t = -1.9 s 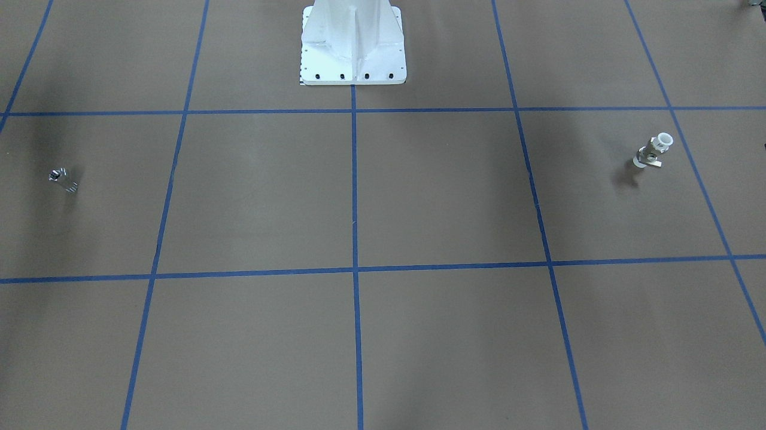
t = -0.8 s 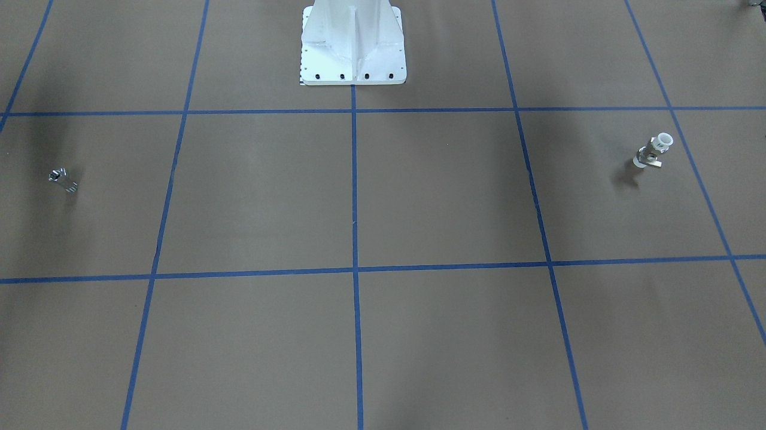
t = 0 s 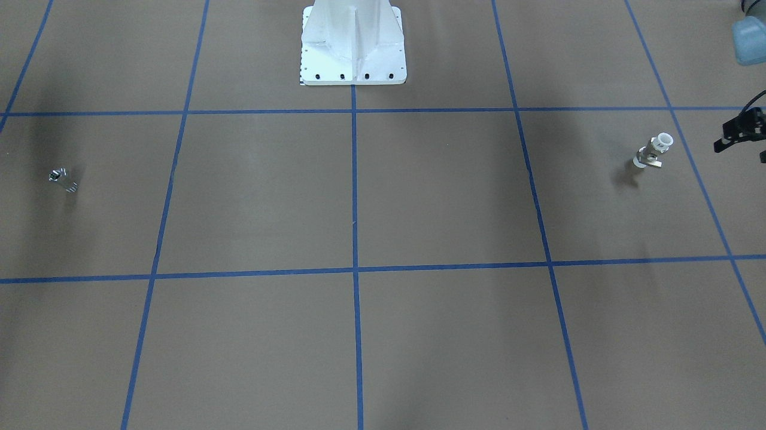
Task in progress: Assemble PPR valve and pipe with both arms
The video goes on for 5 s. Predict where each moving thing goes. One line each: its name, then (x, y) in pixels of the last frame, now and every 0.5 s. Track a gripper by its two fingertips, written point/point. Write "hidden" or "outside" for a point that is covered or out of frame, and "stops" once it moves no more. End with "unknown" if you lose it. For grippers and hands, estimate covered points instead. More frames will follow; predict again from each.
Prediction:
white PPR valve with metal handle: (652, 150) (652, 150) (652, 150) (652, 150) (645, 155) (628, 165) (612, 175) (487, 182) (388, 188) (375, 192) (362, 195)
robot's left gripper: (761, 159)/(718, 149) (719, 151)/(679, 144) (691, 146)/(653, 139) (686, 145)/(651, 138) (671, 146)/(655, 142) (669, 147)/(654, 143) (636, 166)/(620, 163) (499, 174)/(482, 173) (385, 181)/(368, 183) (363, 188)/(346, 189) (362, 190)/(345, 192)

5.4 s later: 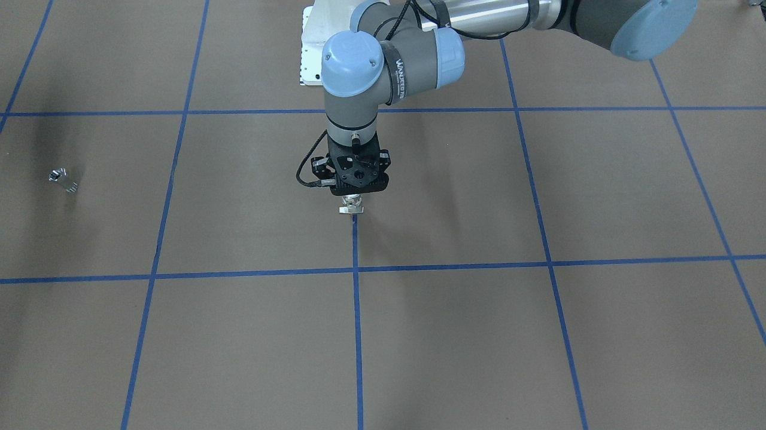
robot's left gripper: (361, 190)/(344, 192) (361, 189)/(344, 191) (361, 189)/(344, 191) (362, 189)/(345, 191) (361, 189)/(345, 191) (363, 188)/(343, 190) (365, 184)/(338, 187) (400, 162)/(368, 164) (424, 154)/(391, 154) stops
robot's right gripper: outside outside outside outside outside outside outside (27, 179)/outside (68, 171)/(23, 178) (68, 167)/(27, 175) (77, 172)/(37, 181)

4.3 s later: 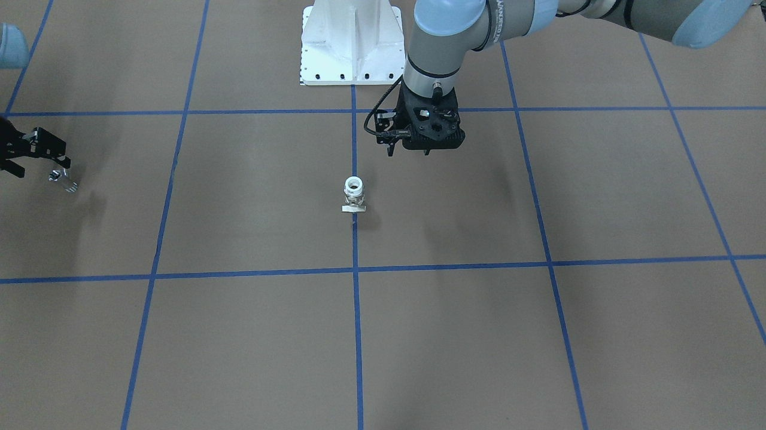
small chrome pipe fitting: (62, 179) (62, 179) (62, 179) (65, 179) (77, 180) (179, 183) (295, 186) (318, 184) (335, 180) (349, 178) (350, 176)
robot's left gripper: (425, 154)/(392, 154) (425, 153)/(392, 154) (425, 153)/(392, 154) (425, 153)/(391, 154) (426, 154)/(393, 154) (473, 154)/(438, 151) (538, 160)/(492, 156) (571, 166)/(526, 160) stops
robot's right gripper: (69, 165)/(26, 174) (72, 170)/(32, 178) (80, 174)/(40, 183) (71, 177)/(55, 181) (79, 175)/(66, 178) (167, 195)/(153, 196) (298, 184)/(285, 182) (352, 177)/(340, 173) (359, 172)/(348, 167) stops

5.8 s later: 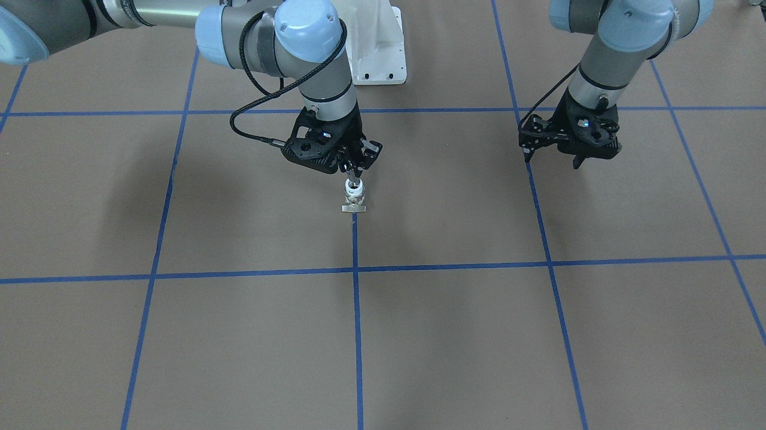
robot's left gripper: (574, 167)/(529, 161) (574, 167)/(529, 161) (574, 167)/(529, 161) (574, 167)/(529, 161) (574, 167)/(529, 161) (574, 167)/(529, 161) (574, 167)/(529, 161) (574, 167)/(529, 161) (589, 165)/(544, 158) (662, 162)/(614, 152) (741, 158)/(690, 146)
robot's right gripper: (358, 173)/(346, 169) (358, 173)/(346, 169) (356, 174)/(344, 170) (357, 175)/(345, 171) (358, 175)/(346, 172) (358, 175)/(346, 172) (364, 176)/(338, 169) (368, 176)/(332, 166) (329, 170)/(288, 160) (223, 177)/(178, 170) (50, 186)/outside

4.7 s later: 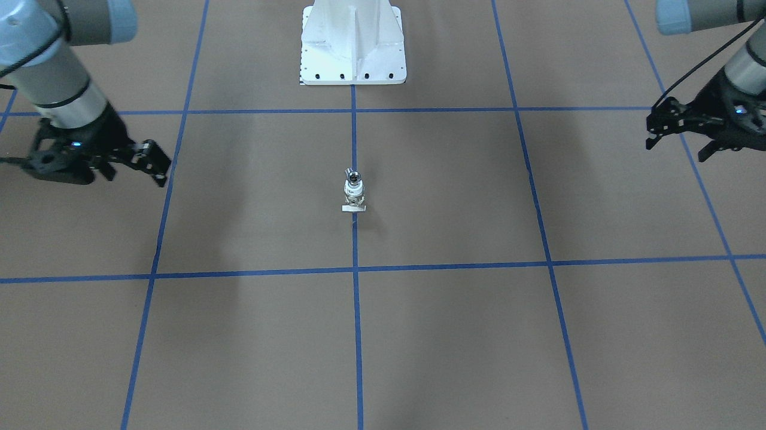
robot's left gripper: (701, 159)/(652, 147) (753, 159)/(702, 148) (762, 154)/(712, 145) (763, 146)/(717, 139) outside/(733, 140) outside/(737, 141) outside/(736, 141) outside/(736, 140) stops
robot's right gripper: (164, 183)/(116, 178) outside outside outside outside outside stops

